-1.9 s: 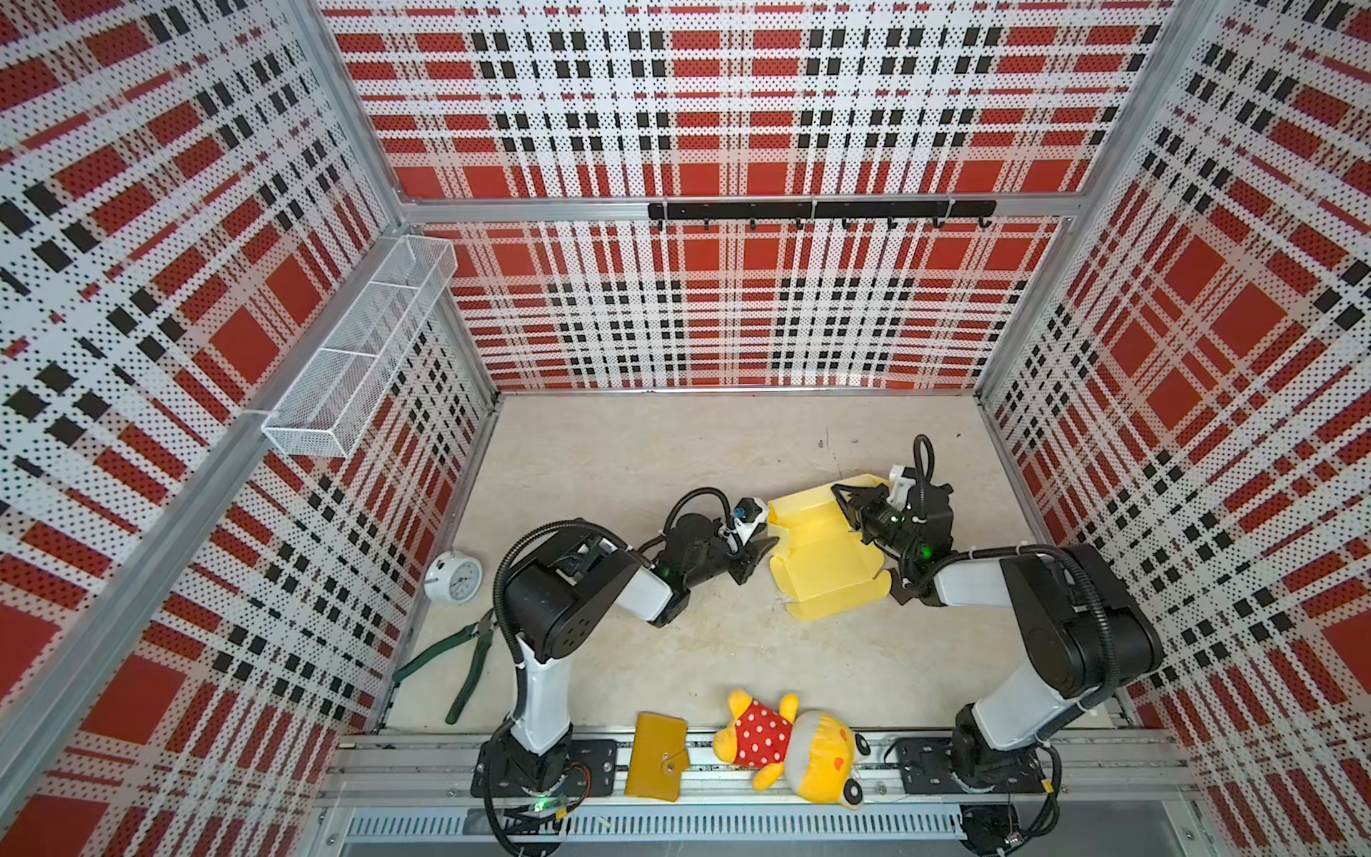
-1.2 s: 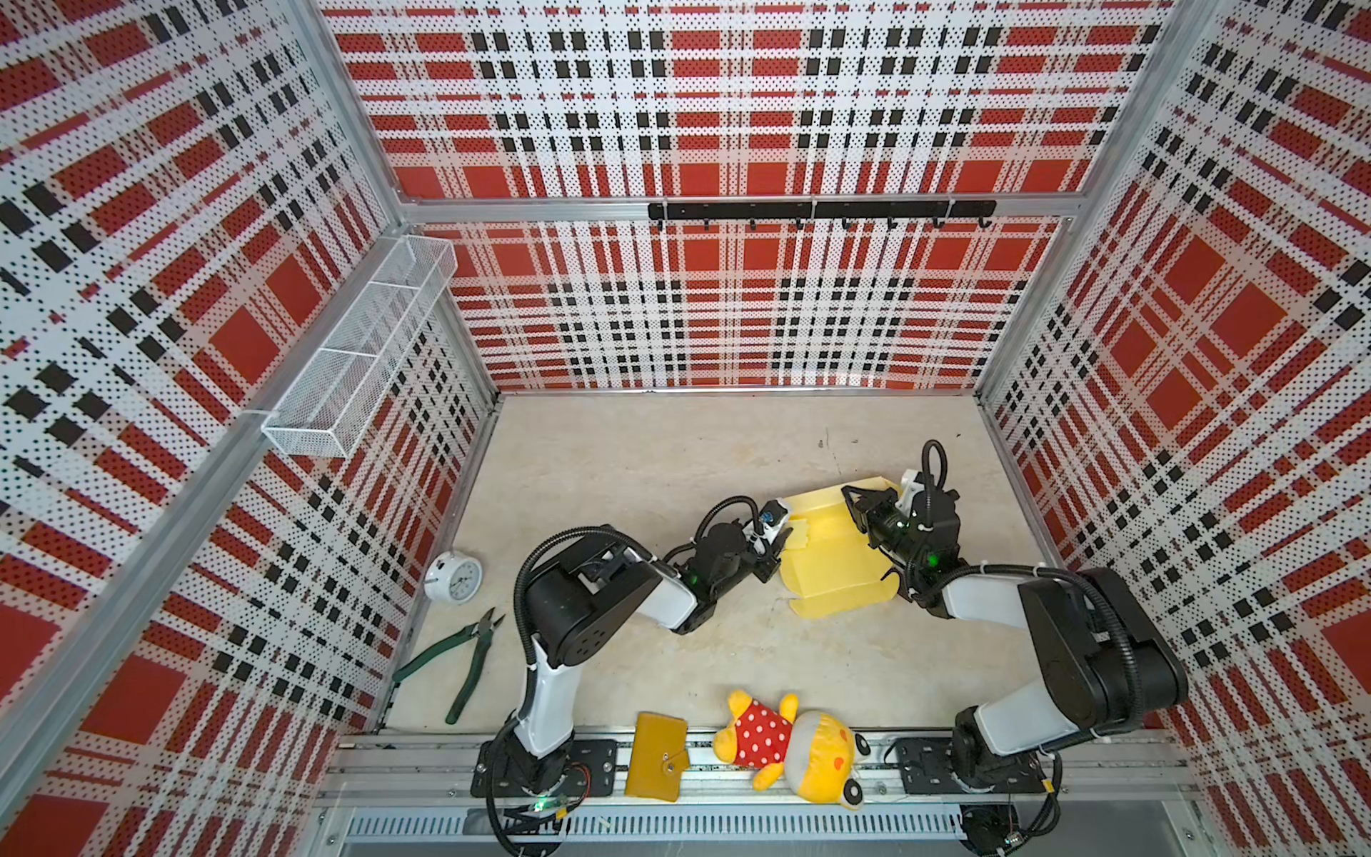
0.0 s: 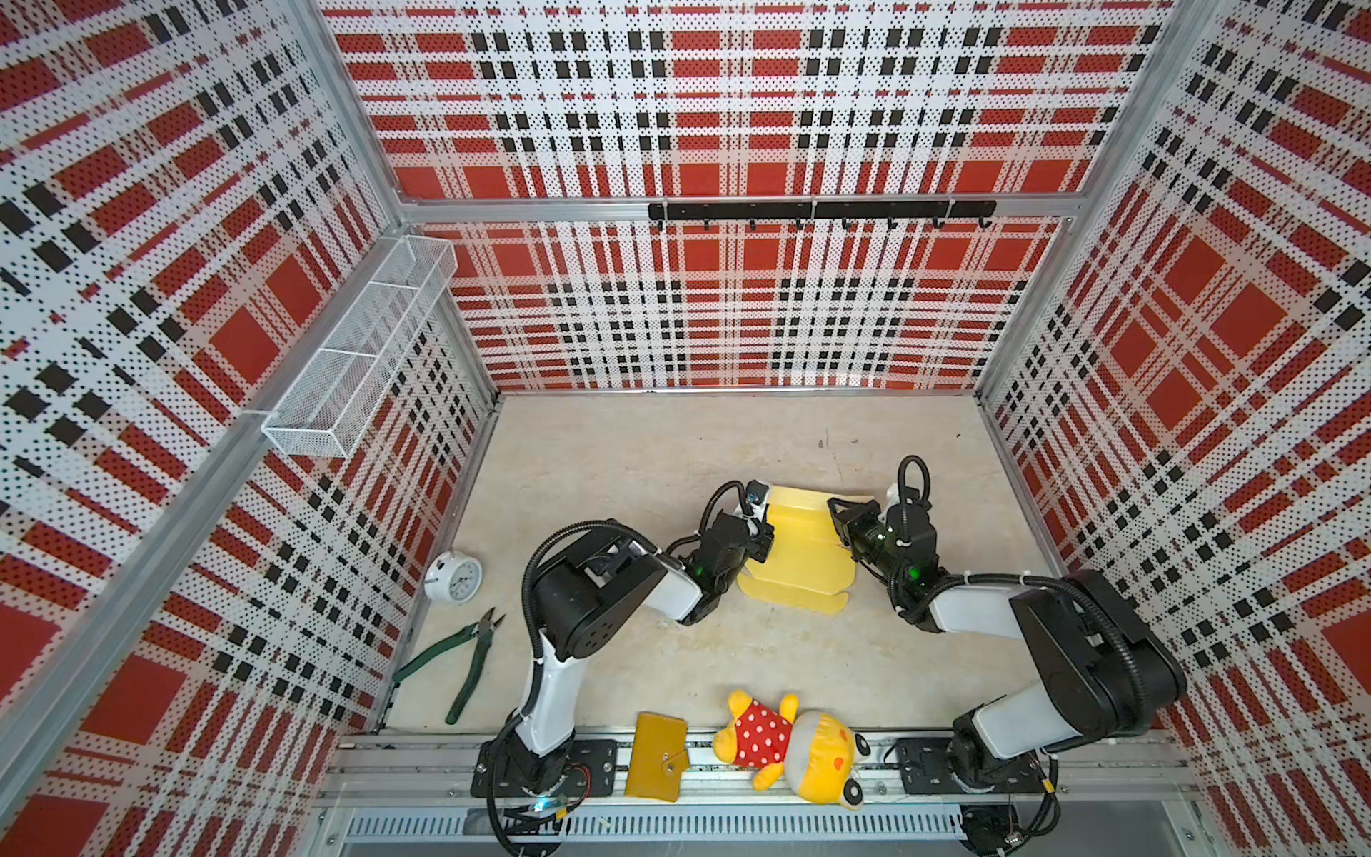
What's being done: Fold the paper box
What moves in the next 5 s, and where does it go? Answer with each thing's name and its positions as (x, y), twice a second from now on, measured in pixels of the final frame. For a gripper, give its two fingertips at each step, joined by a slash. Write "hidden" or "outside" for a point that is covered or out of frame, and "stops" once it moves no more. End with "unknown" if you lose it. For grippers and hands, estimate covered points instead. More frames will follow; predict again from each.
yellow paper box: (801, 548) (786, 542) (770, 535) (756, 552) (745, 570) (743, 568) (754, 573) (765, 576) stops
robot's left gripper: (764, 505)/(768, 506) (767, 503)/(769, 504) (745, 481)/(747, 483) (742, 501)/(743, 503) (740, 508)/(741, 511) (742, 504)/(746, 510) (747, 506)/(753, 514) (757, 516)/(762, 523) (763, 517)/(764, 519) (760, 519)/(766, 524) (758, 527)/(763, 531)
robot's right gripper: (830, 501)/(830, 502) (818, 514)/(825, 528) (801, 497)/(822, 513) (776, 472)/(793, 481) (749, 482)/(761, 491) (744, 493)/(754, 499) (757, 493)/(764, 499) (762, 498)/(768, 503) stops

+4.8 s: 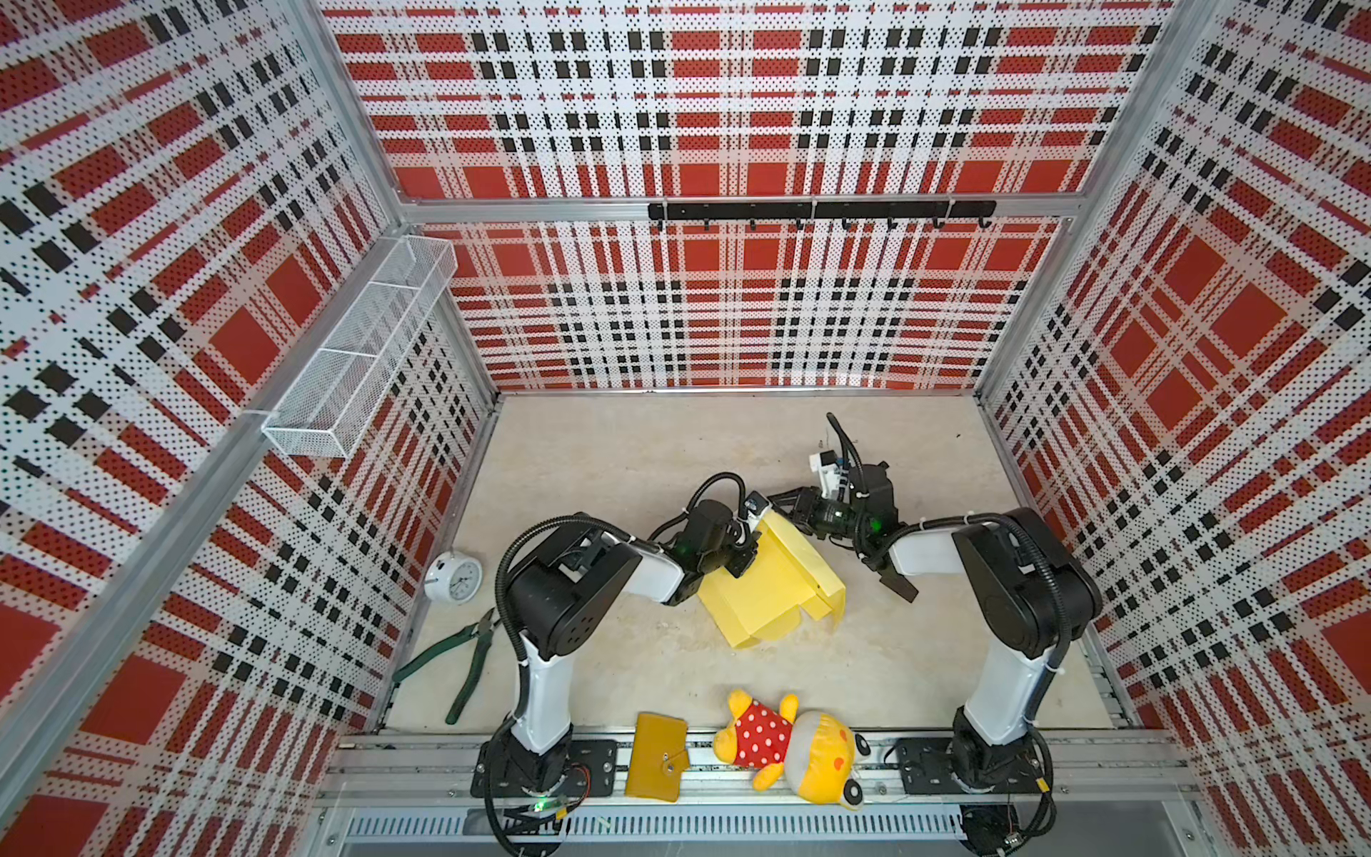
yellow paper box: (769, 578) (770, 578) (771, 579) (769, 580) (759, 575) (763, 557) (767, 540) (759, 525) (726, 530) (693, 542) (696, 533)
robot's left gripper: (754, 529)/(759, 534) (761, 528)/(762, 529) (755, 523)/(766, 531) (743, 517)/(755, 530) (762, 517)/(765, 521) (764, 518)/(765, 520) (769, 497)/(770, 499) (760, 463)/(762, 466) (752, 467)/(752, 470) (737, 499)/(736, 501) (742, 511)/(740, 513)
robot's right gripper: (767, 501)/(772, 506) (768, 500)/(772, 504) (770, 502)/(774, 506) (772, 503)/(776, 507) (771, 504)/(775, 508) (773, 498)/(782, 507) (826, 479)/(842, 489) (874, 488)/(909, 501) (893, 502)/(942, 512) (915, 525)/(971, 531) (917, 529)/(974, 535)

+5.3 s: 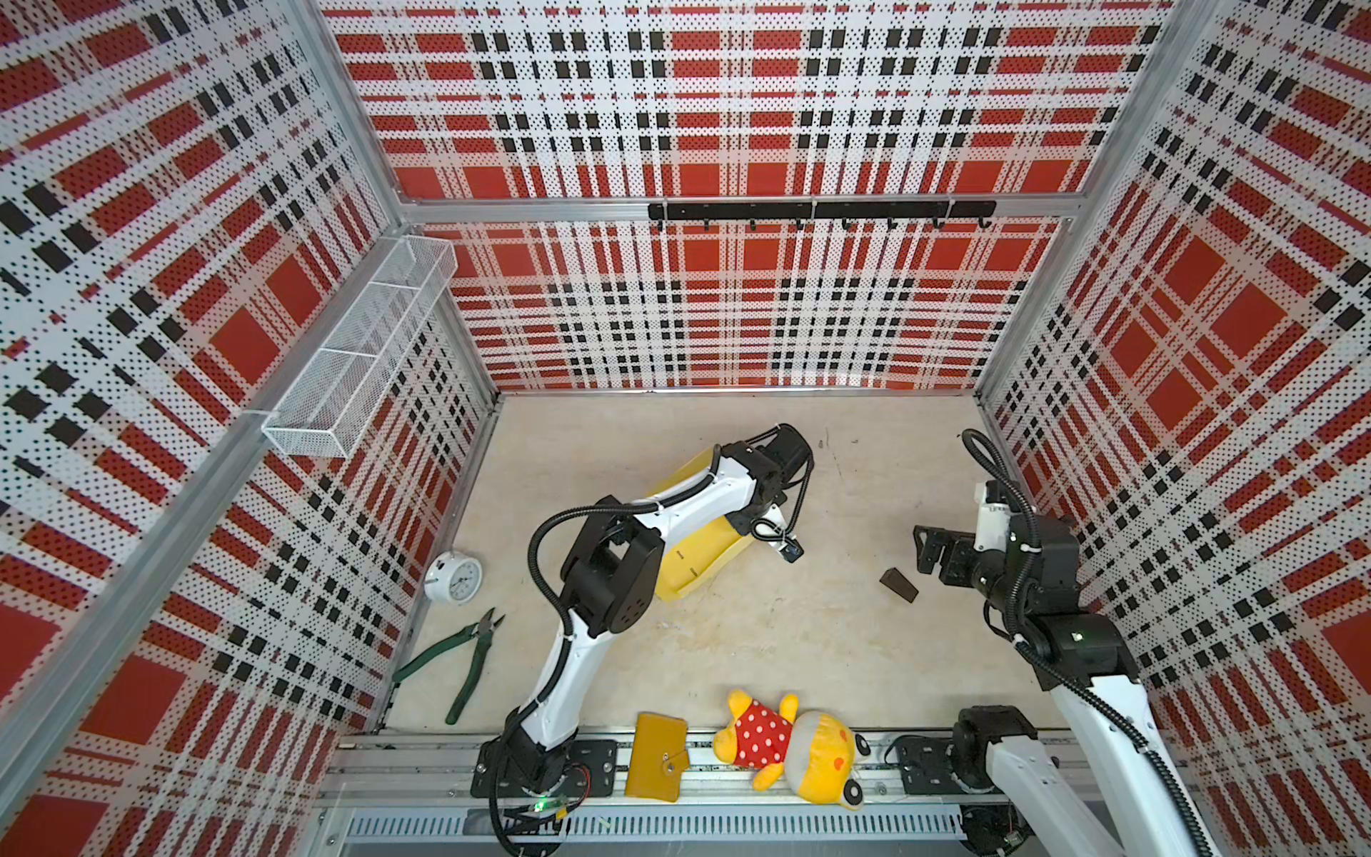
robot's left gripper: (751, 514)/(749, 515) (771, 512)/(754, 520) (793, 482)/(763, 501) (785, 422)/(766, 464) (674, 331)/(719, 377) (610, 387)/(661, 396) (581, 460)/(625, 453) (562, 485)/(605, 478) (571, 489)/(614, 491) stops
robot's right gripper: (918, 529)/(974, 536) (917, 530)/(973, 536) (954, 528)/(1016, 548) (946, 529)/(1004, 554) (943, 516)/(998, 543) (918, 500)/(973, 522) (857, 486)/(910, 493) (797, 502)/(845, 495) (784, 520)/(830, 509) (763, 517)/(803, 507) (746, 522)/(785, 512)

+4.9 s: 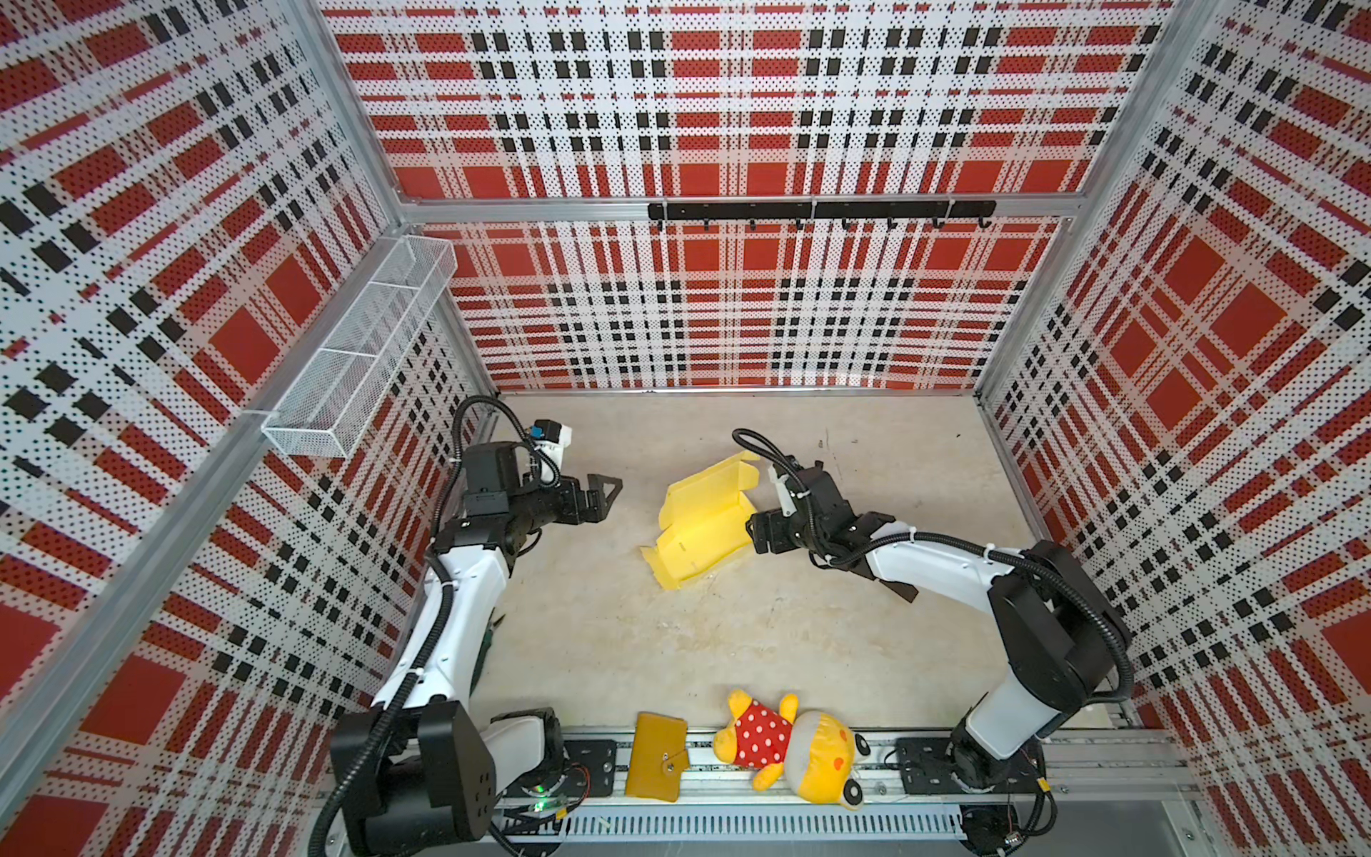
robot's left gripper: (577, 481)/(619, 484) (576, 480)/(619, 483) (566, 474)/(609, 480) (565, 476)/(610, 483) (587, 473)/(628, 481) (561, 468)/(606, 473) (542, 468)/(588, 471) (537, 465)/(584, 469) (546, 468)/(591, 470) (560, 461)/(604, 466) (562, 463)/(605, 468)
robot's right gripper: (749, 524)/(789, 514) (744, 510)/(781, 499) (749, 524)/(785, 514) (752, 524)/(779, 515) (737, 510)/(758, 506) (746, 513)/(763, 511) (746, 512)/(763, 510) (738, 511)/(754, 507) (749, 511)/(760, 510) (779, 536)/(809, 537) (773, 517)/(802, 513)

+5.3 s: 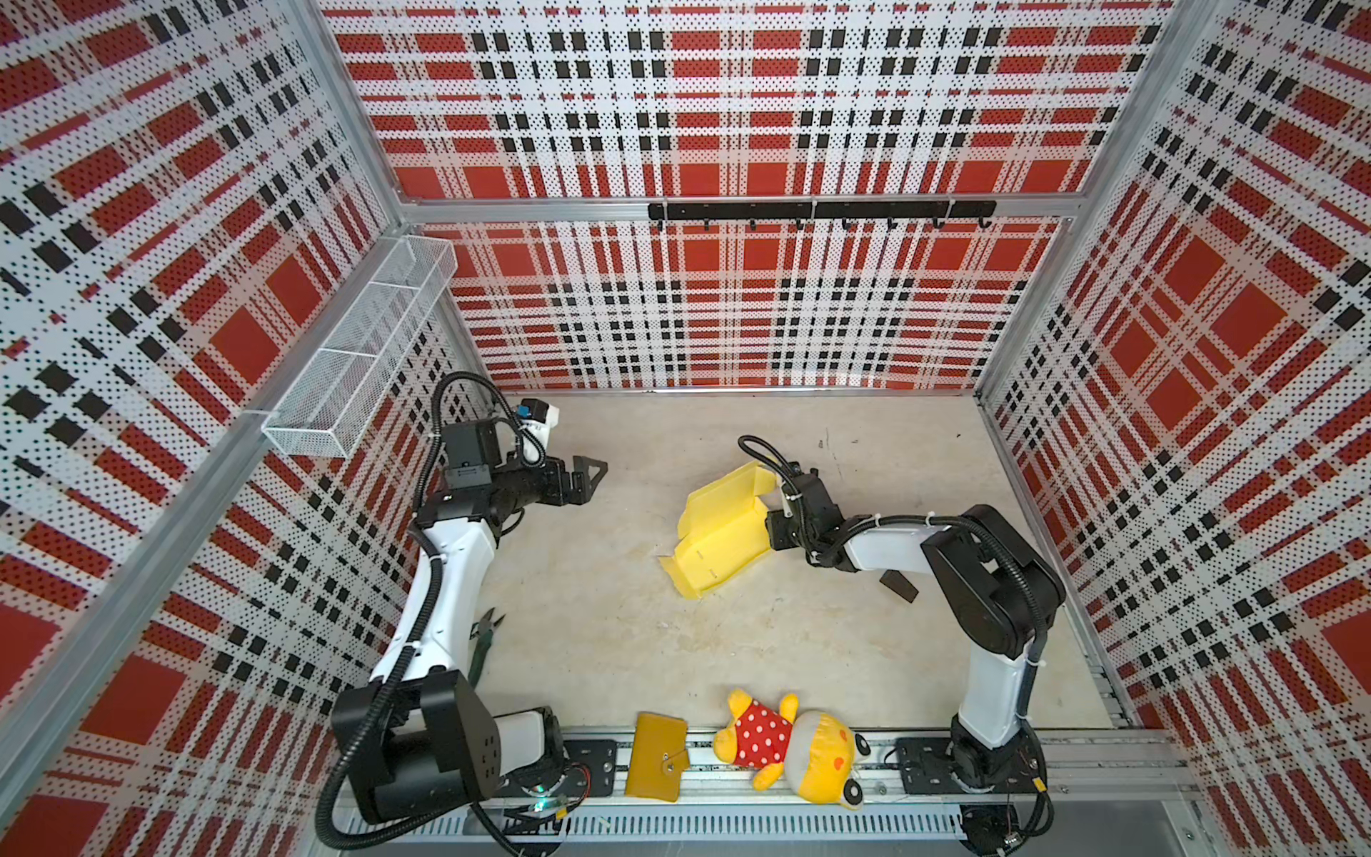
yellow paper box: (722, 531) (727, 519) (735, 499) (742, 478) (734, 481) (724, 486) (720, 481) (720, 474) (716, 470) stops
robot's left gripper: (562, 462)/(605, 467) (564, 463)/(607, 468) (586, 468)/(625, 473) (612, 457)/(638, 460) (668, 461)/(668, 461) (675, 469)/(675, 469) (676, 470)/(676, 470) (672, 467)/(672, 467) (680, 474)/(680, 474) (675, 462)/(675, 462) (679, 476)/(679, 476)
robot's right gripper: (768, 521)/(789, 517) (777, 517)/(783, 516) (786, 499)/(788, 499) (787, 487)/(789, 487) (779, 492)/(781, 492) (776, 489)/(778, 489) (780, 481)/(782, 480) (772, 480)/(773, 480) (769, 475)/(771, 474) (757, 479)/(759, 479) (755, 485)/(756, 485)

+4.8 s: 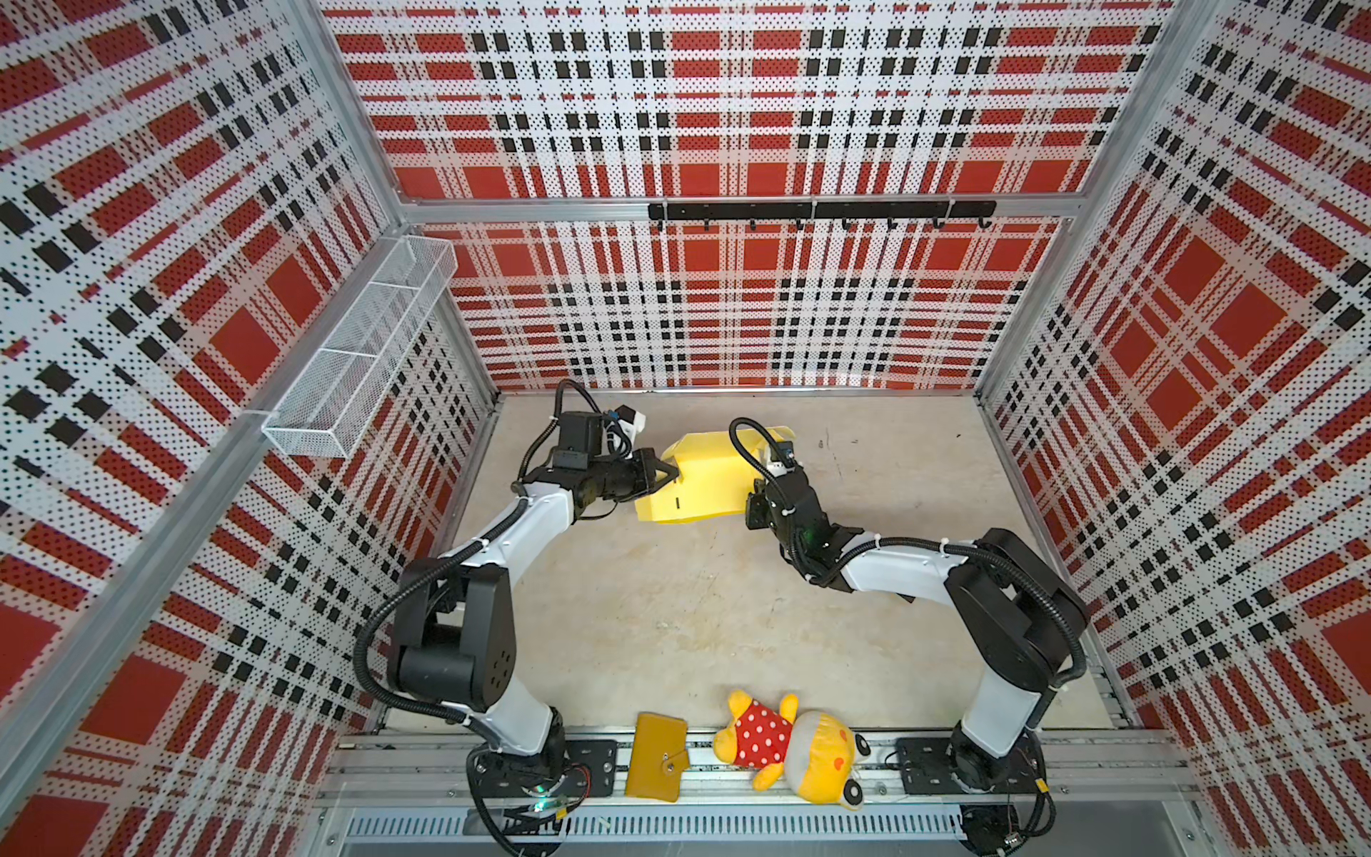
yellow paper box: (707, 476) (713, 473) (734, 459) (757, 445) (762, 444) stops
robot's left gripper: (677, 472)/(677, 472) (684, 472)/(684, 472) (681, 462)/(683, 461) (700, 495)/(700, 495) (700, 486)/(700, 486) (708, 468)/(708, 468) (731, 467)/(731, 467) (714, 483)/(714, 483) (696, 474)/(696, 474) (708, 471)/(708, 471) (719, 474)/(719, 474)
robot's right gripper: (755, 481)/(757, 481) (755, 485)/(757, 485) (782, 475)/(784, 475) (800, 469)/(802, 470) (802, 472)/(804, 473) stops

